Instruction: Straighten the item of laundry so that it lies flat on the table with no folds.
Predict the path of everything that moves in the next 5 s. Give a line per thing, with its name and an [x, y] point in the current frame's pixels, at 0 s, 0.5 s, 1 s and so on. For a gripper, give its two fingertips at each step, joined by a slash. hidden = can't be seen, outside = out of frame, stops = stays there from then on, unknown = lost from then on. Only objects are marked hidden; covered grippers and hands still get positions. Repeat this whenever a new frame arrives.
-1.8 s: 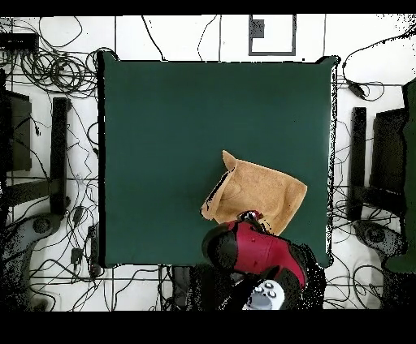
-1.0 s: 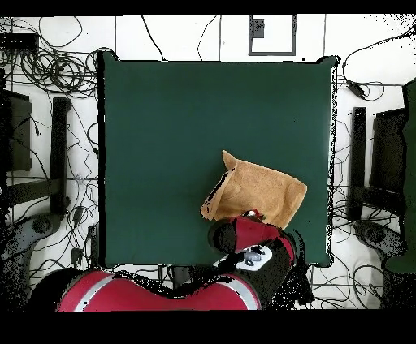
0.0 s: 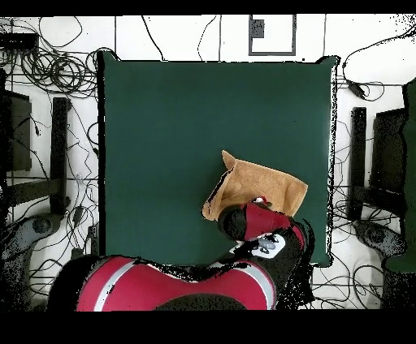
tan towel: [254, 199] [255, 198] [254, 194] [251, 188] [250, 185] [249, 183] [246, 179] [244, 177] [244, 177] [242, 176] [239, 176]
gripper: [272, 203]/[277, 214] [273, 198]/[277, 209] [271, 193]/[275, 204] [264, 180]/[268, 192] [259, 170]/[262, 181] [253, 157]/[257, 168] [241, 148]/[244, 160] [233, 144]/[237, 156] [233, 142]/[235, 154] [221, 140]/[224, 152] [195, 145]/[198, 157]

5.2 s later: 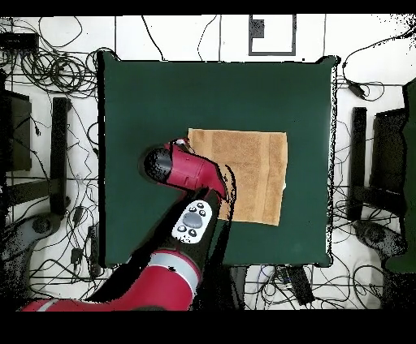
gripper: [190, 147]/[192, 159] [192, 145]/[194, 157] [201, 153]/[203, 165] [203, 168]/[205, 181] [201, 177]/[202, 189] [199, 175]/[199, 188] [203, 177]/[203, 189] [204, 178]/[204, 190] [201, 178]/[201, 190] [205, 177]/[205, 189] [269, 182]/[270, 196]

